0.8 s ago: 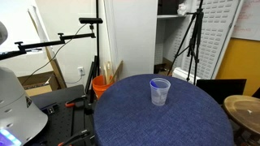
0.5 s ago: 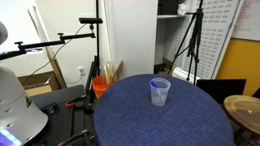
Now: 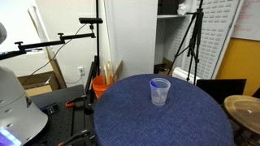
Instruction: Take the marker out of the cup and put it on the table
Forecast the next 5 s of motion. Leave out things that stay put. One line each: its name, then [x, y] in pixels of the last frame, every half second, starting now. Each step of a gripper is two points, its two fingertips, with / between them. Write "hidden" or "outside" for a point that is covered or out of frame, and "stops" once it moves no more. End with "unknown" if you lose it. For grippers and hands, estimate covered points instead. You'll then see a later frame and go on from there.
gripper: outside [105, 1]/[90, 6] [137, 36]/[121, 31] [144, 56]/[131, 46] [154, 63]/[143, 51] [163, 69]/[155, 56] [164, 74]/[159, 60] [161, 83]/[159, 69] [156, 84]/[157, 72] [156, 85]/[157, 75] [155, 90]/[157, 79]

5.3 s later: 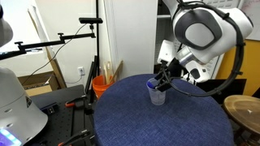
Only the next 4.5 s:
blue-capped marker: [155, 91] [157, 89] [159, 87] [150, 75] [141, 62] [131, 52] [121, 70] [120, 81] [116, 102] [119, 108]
clear plastic cup: [157, 91] [159, 92] [161, 90] [163, 90] [164, 89] stops
gripper: [154, 91]/[156, 80] [154, 86]/[155, 81] [156, 84]/[156, 81] [160, 71]/[160, 68] [152, 52]/[153, 49] [128, 48]/[127, 45] [120, 66]/[119, 63] [119, 77]/[118, 74] [122, 80]/[121, 72] [128, 78]/[125, 65]

